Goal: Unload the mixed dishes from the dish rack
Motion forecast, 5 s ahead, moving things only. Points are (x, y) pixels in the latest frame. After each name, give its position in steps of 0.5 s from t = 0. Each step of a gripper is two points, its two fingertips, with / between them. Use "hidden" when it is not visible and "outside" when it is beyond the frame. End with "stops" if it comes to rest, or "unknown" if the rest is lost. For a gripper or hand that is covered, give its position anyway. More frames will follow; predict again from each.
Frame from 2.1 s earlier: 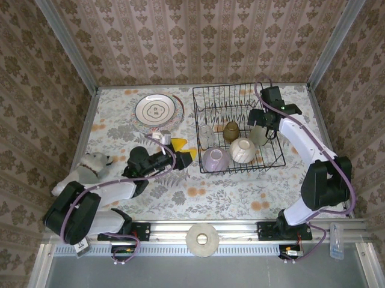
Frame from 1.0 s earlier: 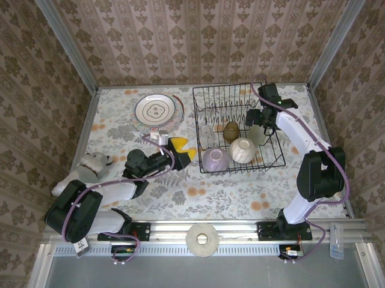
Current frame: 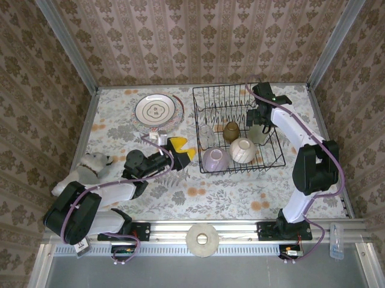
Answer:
pale green cup: (257, 134) (256, 134) (255, 133) (255, 133) (255, 133) (254, 126) (238, 122) (225, 122) (221, 123) (216, 120) (205, 113)
robot's left gripper: (187, 140)/(194, 150) (187, 140)/(194, 150) (187, 140)/(194, 150) (186, 139)/(193, 150) (186, 140)/(193, 150) (183, 139)/(191, 150) (183, 139)/(192, 153) (202, 127)/(206, 144) (218, 126)/(219, 139) (221, 127)/(221, 128) (212, 117)/(212, 118)
robot's right gripper: (254, 122)/(277, 122) (251, 124)/(273, 124) (245, 125)/(266, 125) (248, 124)/(265, 123) (251, 124)/(264, 124) (252, 119)/(266, 119) (242, 110)/(253, 114) (231, 115)/(237, 120) (230, 117)/(234, 122) (230, 116)/(233, 121) (227, 119)/(237, 123)

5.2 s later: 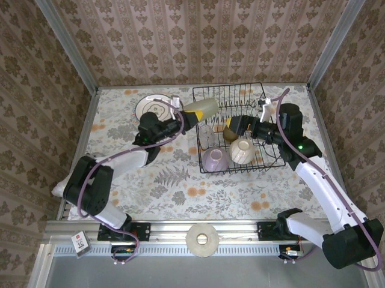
pale green cup: (201, 110) (167, 120) (165, 126) (173, 130) (179, 133) stops
robot's left gripper: (202, 112)/(202, 113) (172, 117)/(173, 117) (167, 131)/(168, 131) (180, 131)/(181, 131) (183, 136)/(184, 137) (182, 136)/(185, 139) (181, 128)/(189, 138) (175, 121)/(188, 137) (155, 114)/(173, 131) (140, 143)/(160, 151) (159, 145)/(170, 158)
robot's right gripper: (228, 120)/(242, 122) (227, 130)/(247, 129) (228, 135)/(249, 133) (226, 137)/(247, 134) (226, 136)/(247, 134) (226, 137)/(247, 134) (225, 137)/(246, 134) (225, 137)/(247, 134) (226, 138)/(247, 135) (221, 126)/(243, 123) (228, 133)/(249, 130)

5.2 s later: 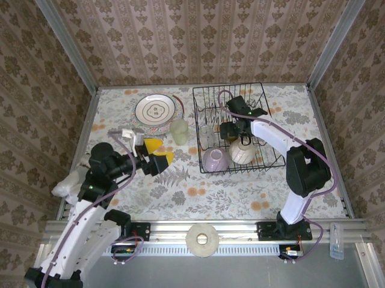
amber glass cup: (231, 132) (230, 133) (229, 133) (230, 132) (235, 130) (230, 133) (228, 129) (227, 130) (226, 130) (227, 128) (198, 127)
robot's left gripper: (163, 142)/(172, 154) (166, 141)/(175, 150) (168, 137)/(177, 143) (168, 136)/(177, 141) (185, 138)/(193, 143) (204, 133)/(209, 140) (215, 130)/(219, 137) (221, 126)/(221, 130) (221, 127)/(221, 127) (222, 127)/(222, 127) (209, 115)/(209, 115)
robot's right gripper: (226, 133)/(246, 131) (222, 131)/(240, 129) (223, 130)/(236, 128) (226, 124)/(239, 123) (234, 123)/(245, 125) (230, 127)/(235, 132) (230, 124)/(232, 128) (228, 125)/(230, 129) (226, 125)/(229, 129) (226, 125)/(229, 127) (217, 137)/(224, 135)

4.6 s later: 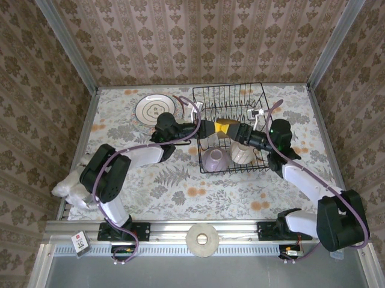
amber glass cup: (227, 128) (191, 127) (156, 127) (153, 131) (157, 133) (158, 136) stops
robot's left gripper: (223, 127)/(223, 127) (202, 113)/(202, 113) (160, 126)/(160, 126) (158, 131)/(158, 131) (162, 133)/(163, 133) (164, 135)/(164, 135) (164, 137)/(166, 137) (161, 136)/(167, 138) (149, 127)/(163, 131) (144, 136)/(164, 144) (148, 140)/(164, 146)
robot's right gripper: (222, 128)/(227, 130) (217, 138)/(225, 135) (209, 148)/(220, 142) (204, 153)/(217, 145) (203, 155)/(216, 146) (202, 155)/(216, 146) (202, 156)/(215, 146) (201, 157)/(215, 147) (202, 157)/(217, 146) (203, 142)/(223, 135) (201, 130)/(221, 127)

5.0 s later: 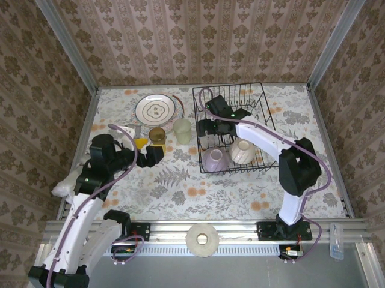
clear drinking glass: (207, 137) (211, 137) (216, 137) (220, 136) (220, 136) (221, 136) (221, 137) (221, 133) (224, 128) (227, 129) (222, 130)
robot's left gripper: (148, 140)/(164, 146) (148, 140)/(164, 146) (149, 140)/(164, 147) (149, 140)/(164, 147) (152, 140)/(166, 147) (152, 140)/(166, 147) (152, 140)/(166, 147) (153, 140)/(166, 146) (161, 142)/(172, 148) (191, 144)/(199, 153) (208, 139)/(211, 154)
robot's right gripper: (201, 130)/(221, 127) (200, 128)/(219, 126) (204, 127)/(222, 126) (218, 125)/(235, 126) (213, 124)/(234, 124) (212, 131)/(232, 129) (213, 133)/(229, 131) (214, 132)/(227, 131) (222, 118)/(233, 121) (226, 126)/(231, 132) (221, 123)/(223, 129)

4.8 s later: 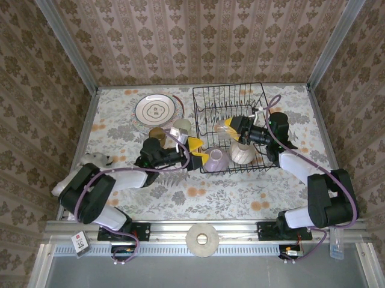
clear drinking glass: (225, 129) (217, 133) (215, 133) (212, 130) (202, 129) (182, 138) (171, 144) (174, 144) (177, 145) stops
robot's left gripper: (204, 143)/(208, 156) (212, 133)/(214, 149) (221, 137)/(221, 145) (221, 139)/(221, 140) (208, 123)/(209, 123) (175, 130)/(177, 131) (176, 151)/(178, 152) (179, 151)/(181, 152) (180, 150)/(181, 150) (179, 149)/(182, 151) (177, 148)/(182, 150)
robot's right gripper: (225, 123)/(227, 130) (217, 126)/(218, 132) (214, 128)/(215, 133) (213, 128)/(214, 133) (210, 137)/(217, 139) (206, 148)/(221, 144) (201, 154)/(217, 146) stops

